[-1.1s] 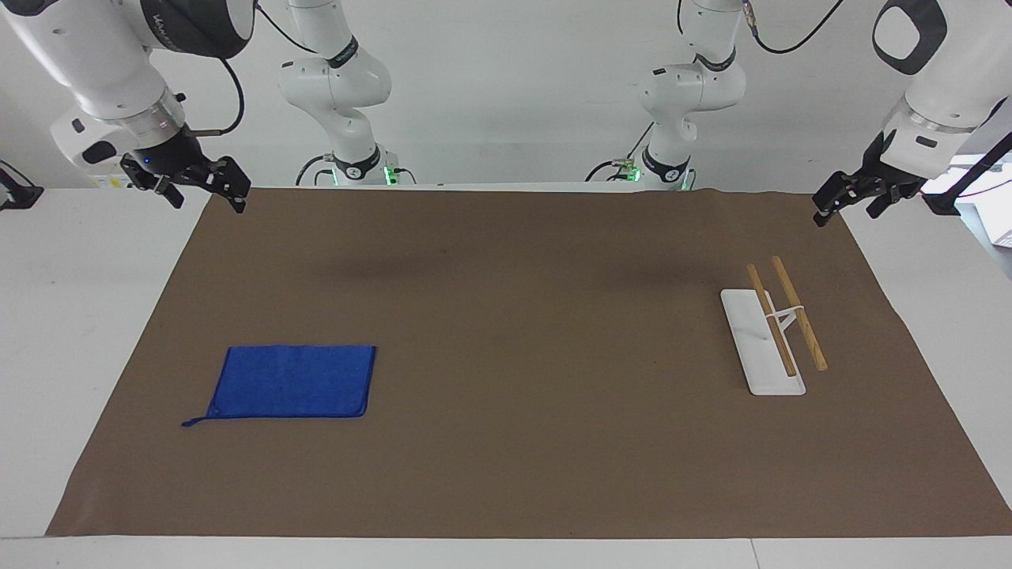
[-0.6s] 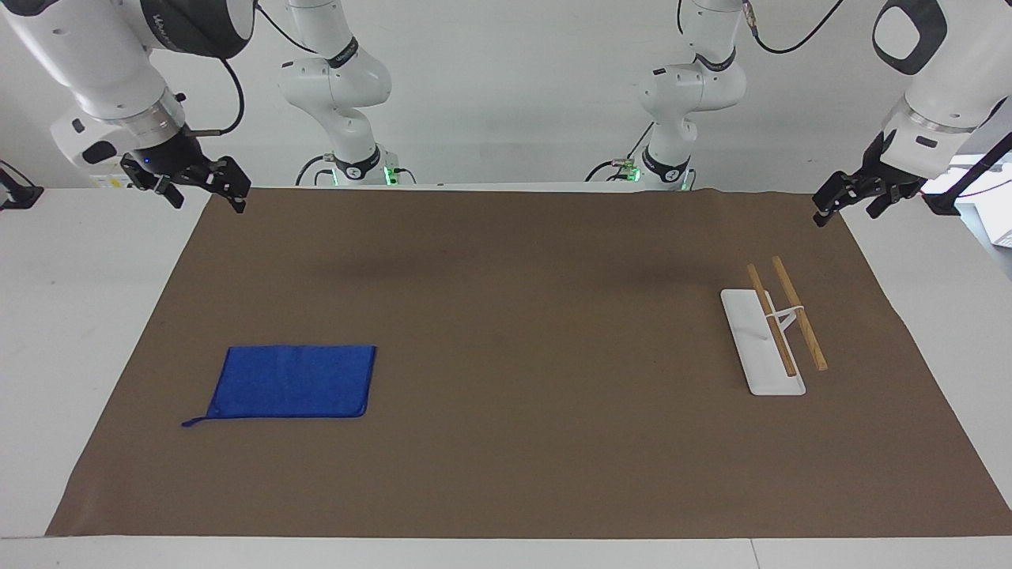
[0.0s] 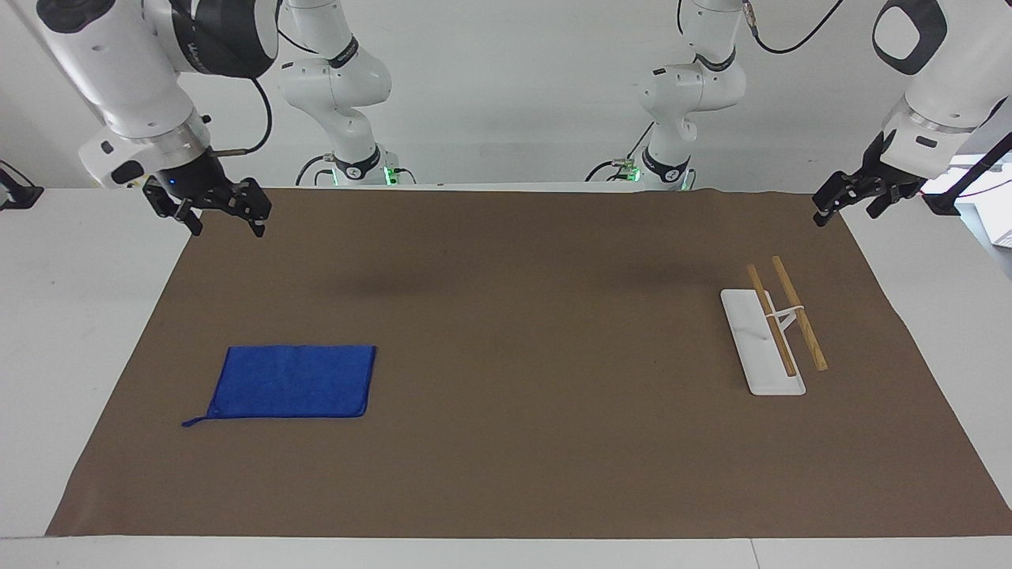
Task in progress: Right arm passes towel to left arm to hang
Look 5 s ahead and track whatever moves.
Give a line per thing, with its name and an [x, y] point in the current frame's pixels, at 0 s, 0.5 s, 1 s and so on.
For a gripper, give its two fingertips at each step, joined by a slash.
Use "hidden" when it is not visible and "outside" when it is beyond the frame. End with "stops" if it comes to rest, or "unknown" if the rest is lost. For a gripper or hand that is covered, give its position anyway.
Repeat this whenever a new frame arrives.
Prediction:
blue towel: [293, 382] [293, 382] [293, 382] [293, 382] [293, 382] [294, 382] [302, 378] [349, 357] [465, 303] [575, 267] [611, 253]
robot's left gripper: [822, 222]/[871, 214] [822, 222]/[871, 214] [822, 222]/[871, 214] [822, 222]/[871, 214] [822, 222]/[871, 213] [823, 220]/[871, 211] [820, 218]/[868, 208] [813, 213]/[861, 204] [799, 221]/[838, 201] [736, 249]/[749, 213] [680, 258]/[686, 222]
robot's right gripper: [196, 223]/[254, 226] [237, 321]/[292, 320] [267, 365]/[315, 364] [256, 358]/[301, 359] [270, 362]/[315, 360] [274, 364]/[309, 362] [295, 362]/[300, 361] [337, 328]/[343, 327] [473, 277]/[478, 278] [577, 246]/[581, 249] [607, 234]/[611, 236]

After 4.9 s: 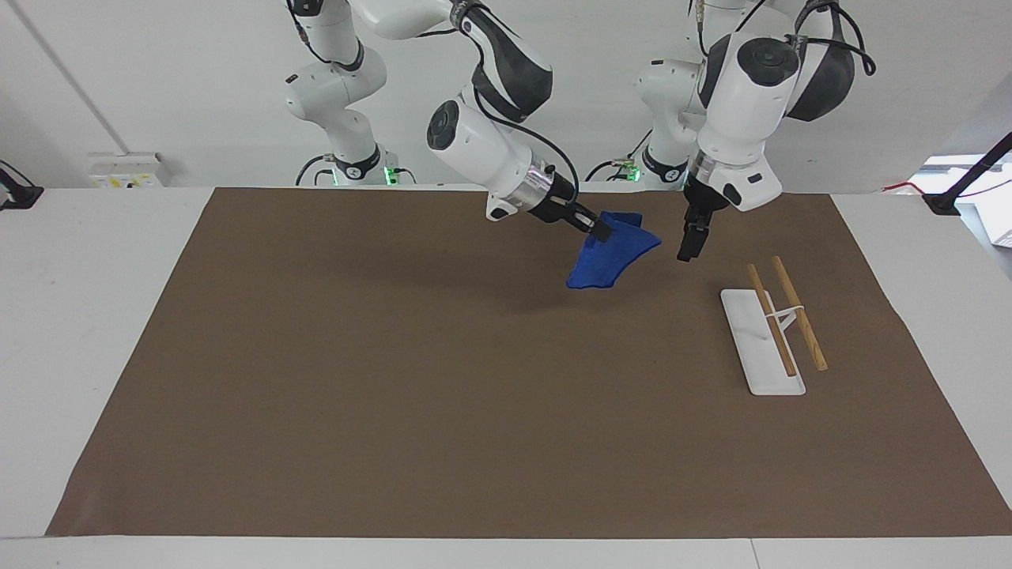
blue towel: [610, 253] [612, 253] [610, 253] [612, 254] [671, 282] [684, 296] [755, 317] [790, 332] [795, 337] [800, 340] [790, 346]
robot's left gripper: [684, 258]/[690, 222] [660, 264]/[667, 234] [653, 254]/[654, 249] [654, 251]/[654, 250] [687, 243]/[687, 242] [743, 257]/[744, 256] [818, 278]/[818, 277] [869, 291]/[869, 291] [874, 299]/[874, 299] [893, 313]/[894, 311] [863, 302]/[878, 278]
robot's right gripper: [606, 234]/[610, 237] [608, 235]/[611, 237] [607, 235]/[611, 237] [606, 235]/[612, 238] [528, 272]/[566, 276] [365, 288]/[417, 291] [189, 196]/[252, 200] [181, 190]/[244, 190] [187, 185]/[249, 184] [190, 193]/[251, 192] [190, 194]/[251, 193]

